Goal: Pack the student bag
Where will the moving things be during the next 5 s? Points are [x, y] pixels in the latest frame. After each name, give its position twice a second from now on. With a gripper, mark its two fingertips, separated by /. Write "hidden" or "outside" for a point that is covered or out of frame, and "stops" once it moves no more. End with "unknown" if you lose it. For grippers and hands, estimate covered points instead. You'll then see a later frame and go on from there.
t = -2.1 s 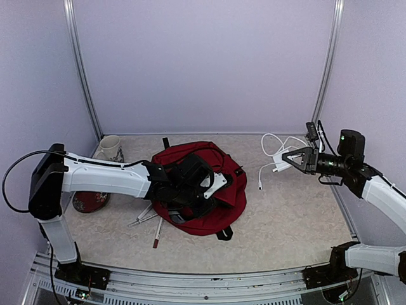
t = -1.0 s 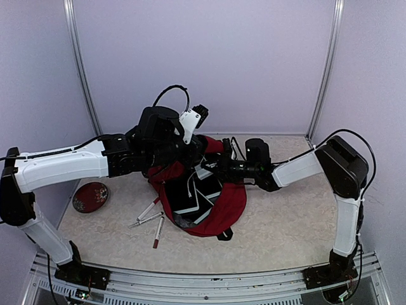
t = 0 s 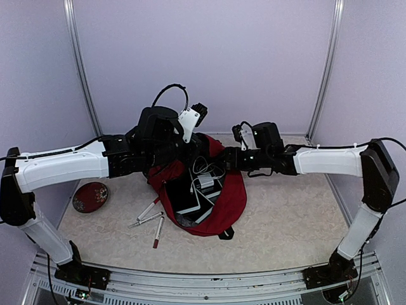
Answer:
red backpack: [199, 186] [199, 189] [199, 189] [199, 189] [199, 189] [202, 188] [213, 184] [223, 181] stops
robot's left gripper: [201, 139]/[202, 140] [206, 157]/[212, 163] [205, 165]/[223, 188] [158, 176]/[182, 182] [160, 186]/[185, 190] [168, 195]/[193, 201] [158, 177]/[182, 181] [155, 171]/[177, 173] [167, 181]/[183, 182] [177, 186]/[177, 186] [178, 186]/[179, 186]
robot's right gripper: [214, 160]/[227, 162] [239, 174]/[252, 173] [239, 196]/[252, 197] [236, 203]/[238, 203] [239, 204]/[239, 204] [246, 203]/[246, 203] [265, 187]/[265, 187] [274, 147]/[280, 149] [230, 186]/[236, 185] [216, 211]/[226, 209] [210, 208]/[221, 206]

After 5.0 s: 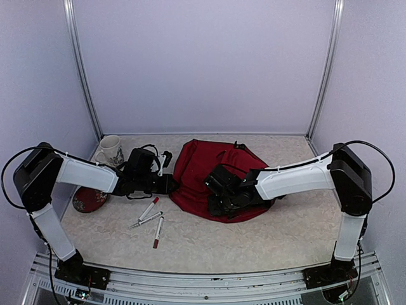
robot's left gripper: [178, 186]/[179, 186] [179, 186]/[179, 186] [178, 187]/[179, 187] [178, 186]/[178, 186] [178, 186]/[178, 186] [178, 186]/[179, 186] [177, 185]/[177, 185] [176, 183]/[176, 183] [171, 180]/[171, 180] [167, 156]/[187, 164] [223, 181]/[233, 208]
robot's right gripper: [210, 208]/[222, 206] [215, 197]/[228, 196] [210, 208]/[222, 203] [222, 213]/[235, 207] [214, 211]/[222, 208] [219, 211]/[225, 210] [231, 208]/[231, 208] [259, 213]/[259, 213] [272, 209]/[272, 209] [257, 206]/[257, 206] [253, 204]/[253, 204]

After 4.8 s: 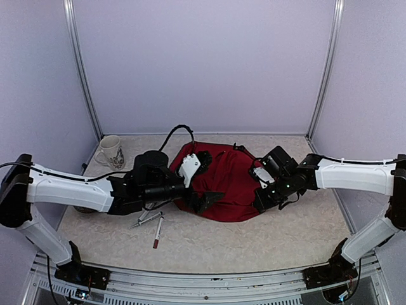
red backpack: [218, 182] [218, 182] [218, 182] [218, 181] [218, 181] [217, 182] [213, 183] stops
robot's left gripper: [209, 170]/[223, 195] [238, 194]/[240, 212] [239, 204]/[240, 213] [233, 207]/[233, 207] [226, 203]/[226, 204] [224, 208]/[224, 208] [218, 209]/[218, 209] [206, 186]/[212, 213] [231, 204]/[235, 227] [230, 208]/[230, 208] [215, 213]/[215, 214]
robot's right gripper: [254, 205]/[254, 205] [252, 205]/[252, 205] [256, 205]/[256, 205] [265, 204]/[265, 204] [279, 188]/[279, 188] [276, 188]/[276, 188] [263, 206]/[263, 206] [233, 217]/[233, 217] [249, 202]/[249, 202] [266, 192]/[266, 192] [277, 171]/[277, 171]

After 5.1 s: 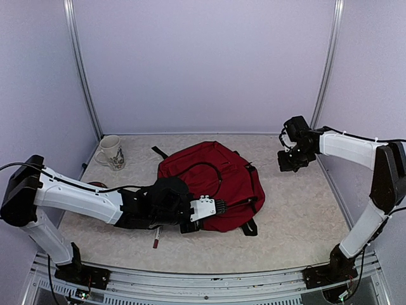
robot's left gripper: [213, 214]/[213, 214] [211, 210]/[211, 211] [211, 210]/[211, 211] [210, 208]/[210, 209] [199, 203]/[199, 204] [218, 192]/[220, 216] [231, 211]/[233, 229] [222, 207]/[225, 220] [204, 201]/[210, 219] [206, 209]/[206, 209] [208, 204]/[208, 205]
robot's right gripper: [283, 167]/[283, 167] [250, 200]/[256, 197] [248, 211]/[257, 207] [251, 203]/[251, 203] [243, 184]/[243, 184] [249, 208]/[249, 208] [248, 216]/[248, 216] [232, 224]/[232, 224] [222, 213]/[222, 213] [249, 195]/[249, 195] [254, 193]/[254, 193]

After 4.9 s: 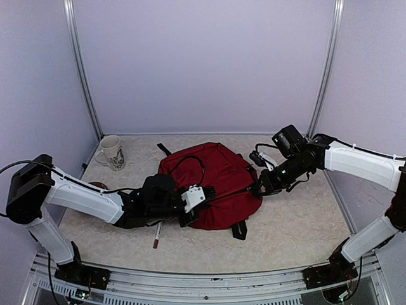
robot's left gripper: [208, 204]/[208, 205] [208, 208]/[208, 209] [203, 197]/[209, 213] [196, 208]/[200, 215] [204, 204]/[208, 215] [207, 200]/[212, 210] [209, 203]/[213, 211] [220, 208]/[223, 216] [216, 201]/[219, 211] [217, 203]/[220, 211] [218, 196]/[222, 206]
robot's right gripper: [256, 193]/[256, 193] [218, 205]/[218, 205] [208, 201]/[208, 201] [211, 201]/[211, 201] [214, 199]/[214, 199] [218, 199]/[218, 199] [219, 198]/[219, 198] [221, 197]/[221, 197] [223, 197]/[223, 197] stops

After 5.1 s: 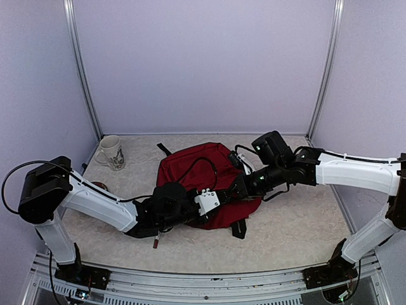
robot's left gripper: [220, 194]/[223, 202] [222, 197]/[222, 197] [221, 201]/[222, 201] [223, 203]/[223, 203] [216, 202]/[222, 220] [208, 197]/[218, 215] [214, 196]/[223, 214] [214, 184]/[218, 201] [222, 207]/[222, 219] [223, 206]/[222, 216] [224, 205]/[224, 208]
robot's right gripper: [224, 197]/[224, 197] [229, 189]/[229, 189] [235, 192]/[235, 192] [244, 192]/[244, 192] [226, 189]/[226, 189] [213, 195]/[219, 196] [222, 184]/[232, 185] [244, 190]/[254, 186] [241, 197]/[248, 186] [239, 203]/[245, 194] [239, 202]/[246, 193]

